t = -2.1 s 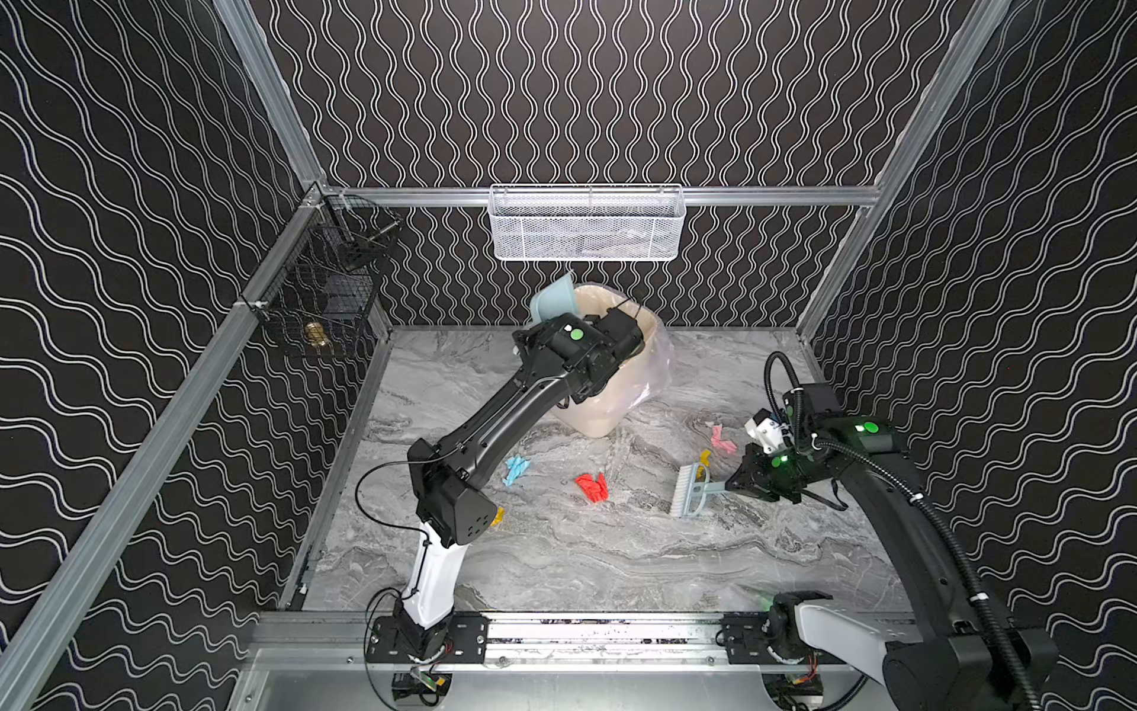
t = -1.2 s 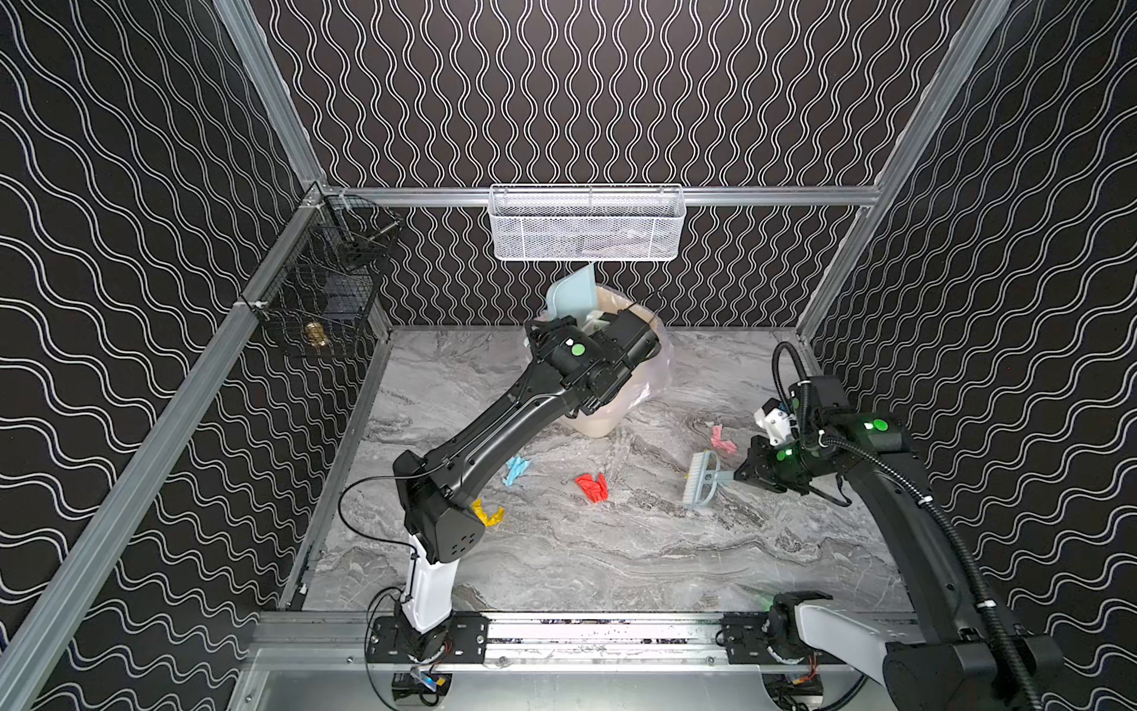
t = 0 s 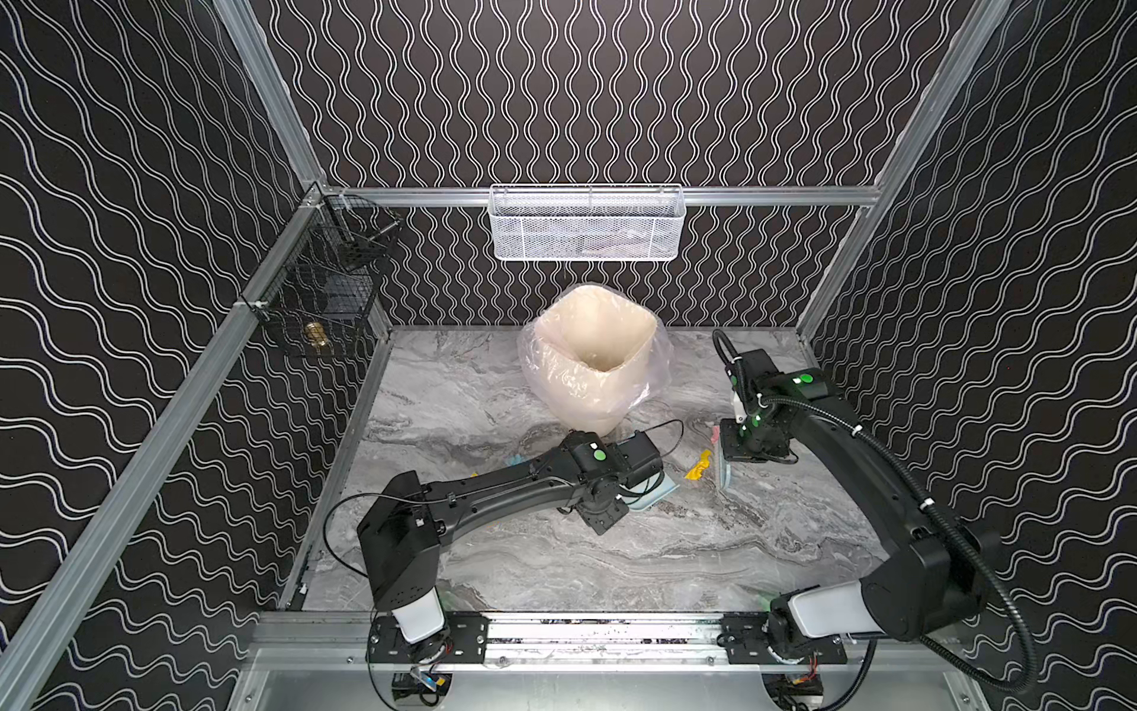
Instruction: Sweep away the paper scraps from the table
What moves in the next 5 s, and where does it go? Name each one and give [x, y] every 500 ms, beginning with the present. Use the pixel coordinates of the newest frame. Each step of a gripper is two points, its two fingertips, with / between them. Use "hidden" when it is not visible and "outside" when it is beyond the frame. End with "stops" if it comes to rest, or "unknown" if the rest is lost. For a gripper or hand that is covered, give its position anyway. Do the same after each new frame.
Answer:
light blue dustpan: [647, 491] [654, 503] [661, 507] [664, 505] [662, 506] [657, 501] [657, 491] [641, 467] [579, 420] [533, 366] [533, 332]
light blue hand brush: [723, 460] [721, 462] [716, 453] [711, 443] [687, 460] [682, 460] [700, 443] [700, 444] [697, 443] [692, 450] [688, 469]
yellow paper scrap: [700, 466] [700, 466] [689, 467] [689, 467] [676, 487] hidden hidden hidden hidden [510, 389] hidden
robot's left gripper: [592, 506]/[596, 511] [602, 522]/[606, 527] [611, 527]/[615, 532] [619, 524]/[623, 528] [613, 524]/[617, 528] [609, 522]/[613, 526] [606, 510]/[610, 514] [585, 496]/[589, 501] [520, 463]/[526, 466] [483, 409]/[489, 412] [488, 363]/[494, 366]
robot's right gripper: [737, 456]/[739, 456] [728, 454]/[731, 454] [725, 443]/[728, 442] [717, 435]/[719, 434] [691, 452]/[693, 451] [688, 456]/[690, 456] [719, 436]/[721, 436] [722, 438]/[724, 438] [719, 434]/[721, 434] [717, 446]/[719, 446] [716, 467]/[718, 468]

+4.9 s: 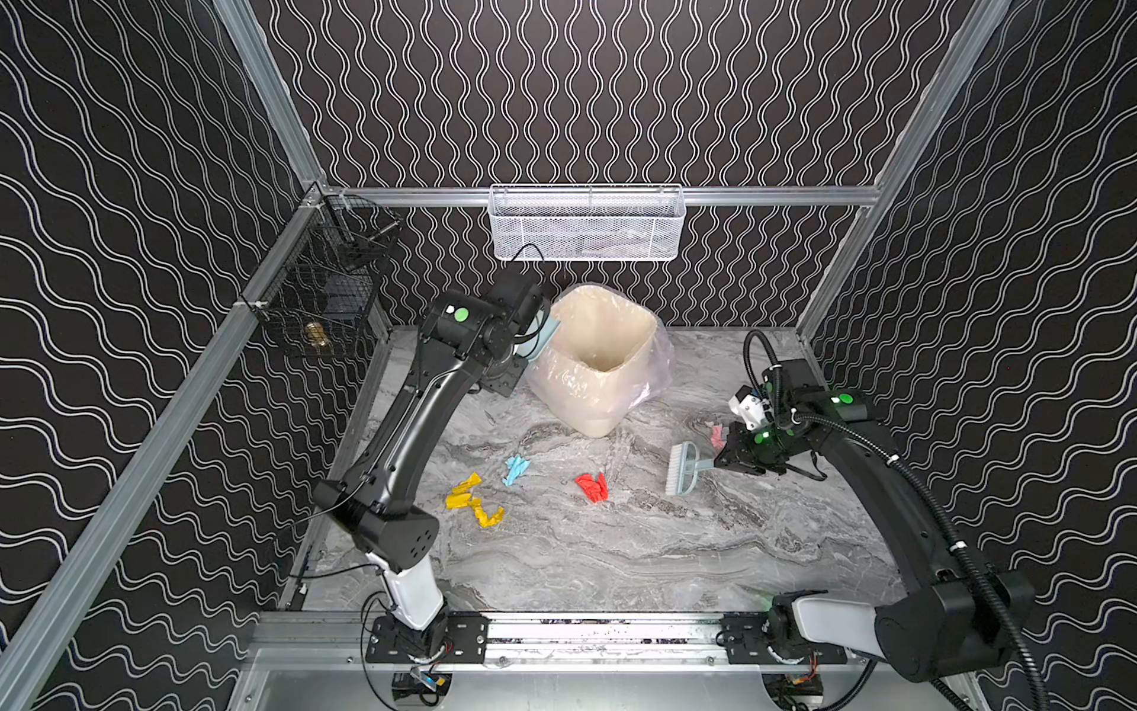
light blue dustpan: [533, 338] [535, 308] [549, 306] [565, 309] [575, 312] [606, 324] [633, 379] [653, 458] [656, 499] [658, 506] [666, 508]
light blue hand brush: [689, 467] [685, 475] [682, 480] [679, 485] [685, 478] [717, 443] [745, 418] [748, 411] [731, 420] [721, 431] [718, 439]
pink paper scrap: [721, 439] [721, 439] [721, 439] [721, 439] [721, 439] [721, 439] [721, 439] [721, 439] [719, 440] [708, 450] [698, 462]
robot's left gripper: [484, 371]/[490, 374] [496, 355]/[501, 359] [509, 344]/[512, 349] [524, 333]/[525, 339] [525, 326]/[525, 332] [552, 340]/[555, 346] [601, 427]/[605, 433] [607, 496]/[611, 501] [602, 521]/[606, 526] [603, 528]/[606, 533] [617, 525]/[621, 530]
robot's right gripper: [717, 464]/[719, 464] [710, 470]/[712, 471] [708, 479]/[710, 479] [706, 481]/[708, 481] [705, 481]/[707, 481] [726, 450]/[728, 450] [768, 423]/[770, 423] [761, 414]/[763, 413] [741, 425]/[743, 424] [720, 444]/[722, 443] [734, 443]/[736, 442]

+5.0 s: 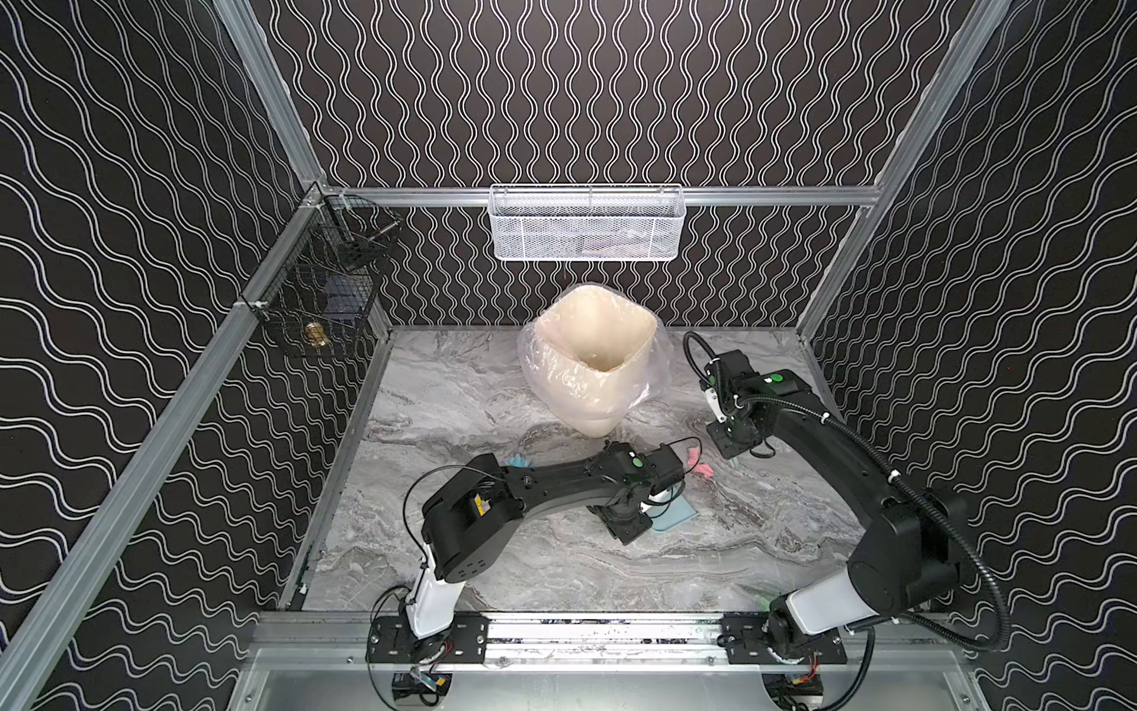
light blue dustpan: [666, 508] [667, 506] [663, 503] [659, 499] [659, 485] [618, 451] [540, 396] [513, 350] [524, 327] [534, 305] [548, 301]
light blue hand brush: [718, 439] [707, 450] [693, 462] [696, 452] [704, 439] [698, 439] [693, 441] [691, 439] [688, 444] [685, 459] [683, 466]
pink paper scrap: [698, 462] [697, 469] [684, 483] hidden hidden hidden hidden [503, 361] [515, 338] hidden hidden
robot's left gripper: [617, 525]/[621, 530] [620, 520]/[623, 525] [608, 520]/[612, 525] [605, 522]/[609, 526] [605, 504]/[609, 508] [560, 486]/[565, 491] [493, 450]/[499, 453] [472, 399]/[479, 402] [479, 367]/[485, 370] [502, 352]/[507, 356] [511, 344]/[514, 349]
robot's right gripper: [734, 443]/[736, 442] [717, 455]/[719, 454] [702, 463]/[703, 461] [711, 447]/[713, 446] [727, 434]/[729, 434] [724, 437]/[726, 437] [719, 439]/[721, 439] [719, 439]/[721, 439] [717, 445]/[719, 446] [716, 463]/[718, 463] [713, 465]/[715, 465]

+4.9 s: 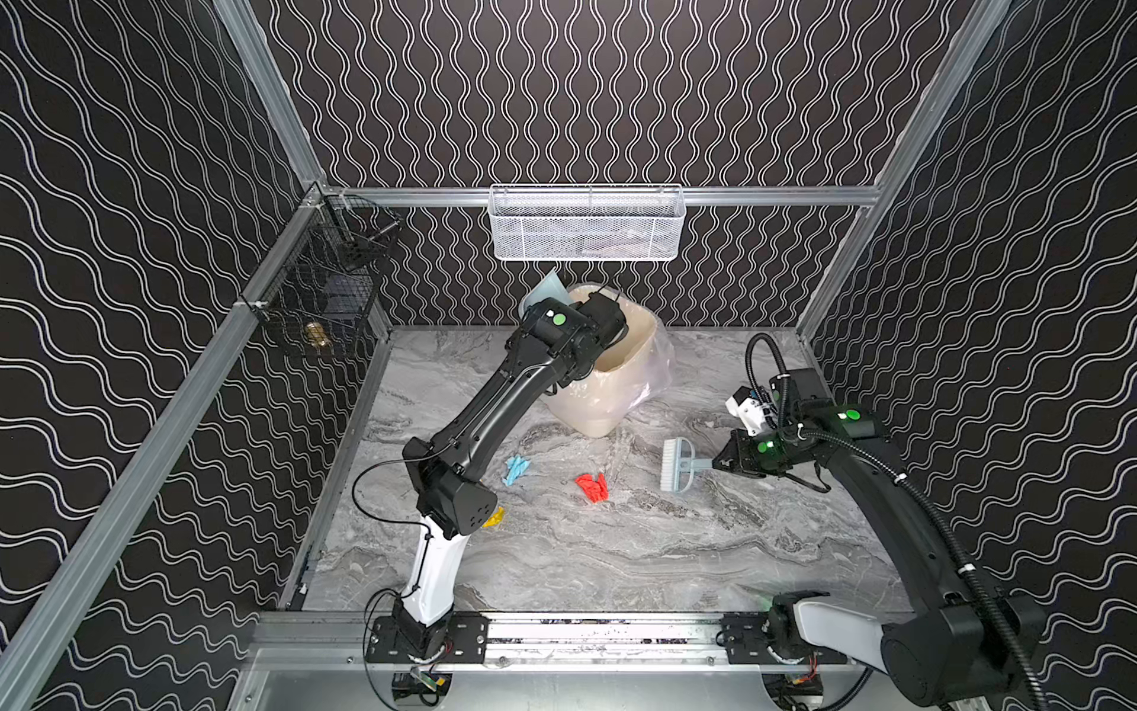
light blue dustpan: [545, 300] [556, 306] [573, 316] [580, 308] [576, 315] [572, 367] [572, 437] [572, 463] [581, 494] [592, 517] [613, 532]
light blue hand brush: [684, 466] [680, 467] [678, 467] [675, 465] [666, 468] [640, 473] [604, 476] [595, 481] [614, 499] [654, 501] [690, 477]
red paper scrap: [592, 485] [592, 485] [592, 485] [592, 485] [592, 485] [592, 485] [592, 485] [598, 490] [623, 500] [656, 514] [661, 516]
robot's left gripper: [511, 346]/[514, 351] [518, 340]/[521, 345] [535, 338]/[536, 343] [538, 336]/[538, 341] [531, 354]/[535, 359] [526, 425]/[531, 429] [520, 488]/[526, 492] [521, 512]/[527, 516] [530, 542]/[535, 546] [546, 567]/[551, 572] [564, 577]/[568, 582]
robot's right gripper: [714, 464]/[716, 464] [710, 468]/[711, 468] [707, 468]/[709, 468] [706, 466]/[707, 466] [700, 466]/[701, 466] [672, 486]/[673, 486] [641, 479]/[642, 480] [624, 484]/[626, 484] [646, 499]/[647, 499] [689, 501]/[691, 502] [713, 467]/[715, 467]

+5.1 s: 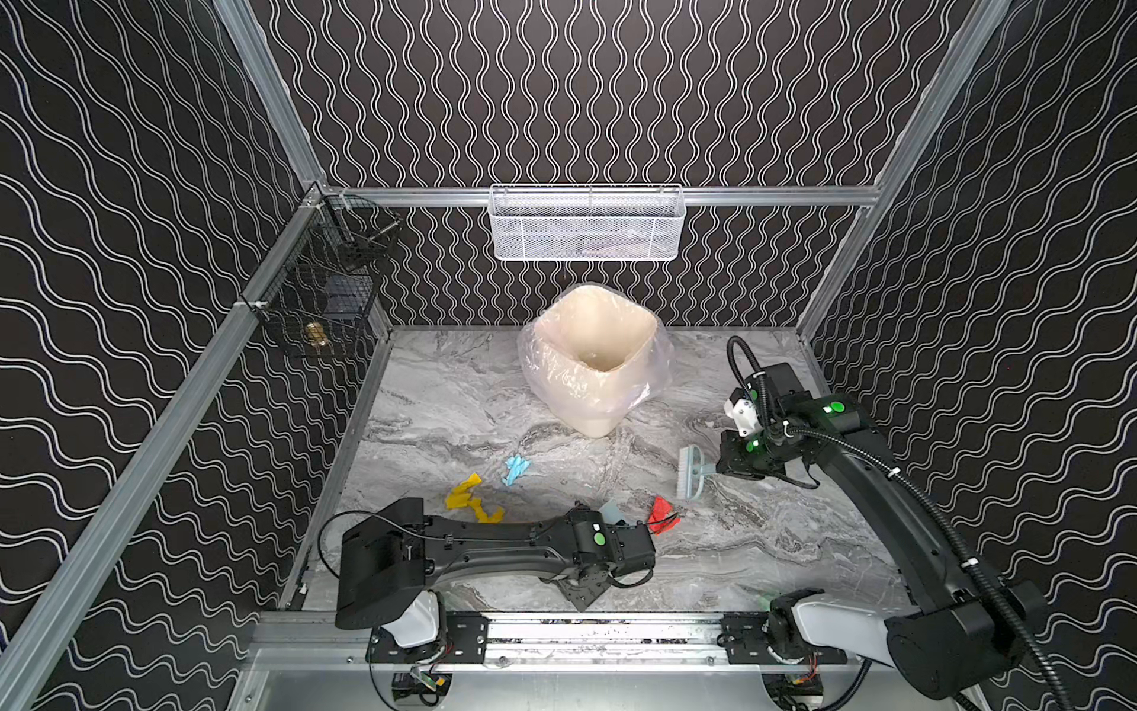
light blue dustpan: [618, 535] [629, 539] [631, 546] [631, 547] [632, 547] [619, 531] [587, 495] [554, 459] [531, 402] [535, 347] [537, 318]
light blue hand brush: [696, 471] [699, 478] [689, 488] [675, 496] [663, 503] [668, 491] [676, 477] [684, 464] [680, 467] stops
red paper scrap: [661, 515] [662, 514] [664, 514] hidden hidden hidden hidden hidden [517, 412] [521, 354] [528, 329]
robot's left gripper: [568, 576]/[572, 582] [579, 578]/[583, 584] [578, 577]/[582, 583] [573, 577]/[577, 582] [575, 573]/[579, 578] [573, 564]/[577, 569] [556, 544]/[560, 548] [512, 508]/[518, 512] [487, 451]/[493, 453] [494, 392]/[500, 394] [492, 357]/[498, 360]
robot's right gripper: [719, 469]/[721, 469] [717, 476]/[719, 476] [700, 486]/[703, 486] [688, 493]/[690, 492] [671, 506]/[673, 506] [684, 487]/[686, 487] [705, 466]/[707, 466] [707, 461]/[709, 461] [707, 465]/[709, 465] stops

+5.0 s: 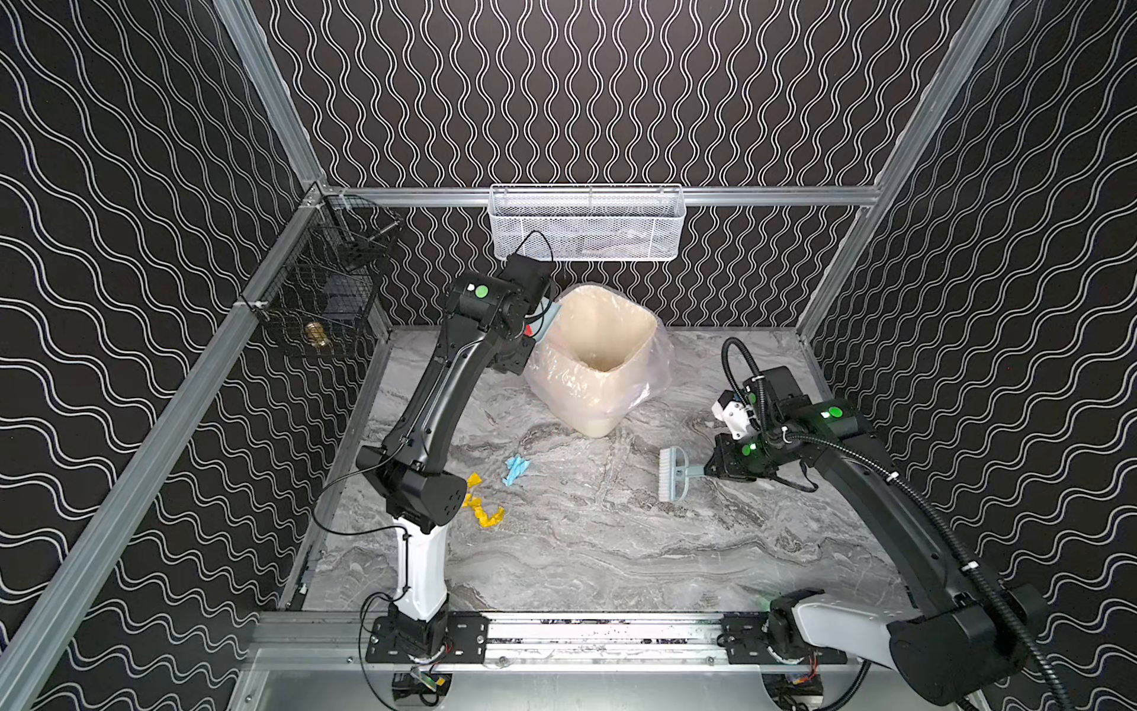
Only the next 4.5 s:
light blue dustpan: [537, 318] [538, 302] [547, 297] [565, 302] [576, 307] [580, 306] [582, 299] [537, 349] [513, 380] [504, 397]
light blue hand brush: [679, 473] [679, 479] [677, 482] [673, 483] [670, 485] [658, 488] [639, 493] [588, 492] [541, 481] [519, 474]
red paper scrap: [528, 329] hidden hidden [567, 318] hidden hidden hidden hidden hidden hidden
robot's left gripper: [492, 357]/[498, 360] [495, 342]/[500, 345] [506, 342]/[510, 347] [523, 331]/[525, 337] [532, 323]/[532, 328] [538, 317]/[538, 323] [535, 322]/[537, 328] [490, 408]/[495, 412] [471, 447]/[477, 451] [470, 460]/[476, 463]
robot's right gripper: [707, 471]/[709, 471] [707, 477]/[709, 477] [706, 478]/[707, 478] [703, 480]/[704, 480] [700, 482]/[702, 482] [700, 482]/[702, 481] [678, 489]/[680, 489] [621, 486]/[623, 486] [565, 472]/[567, 473] [544, 464]/[546, 465]

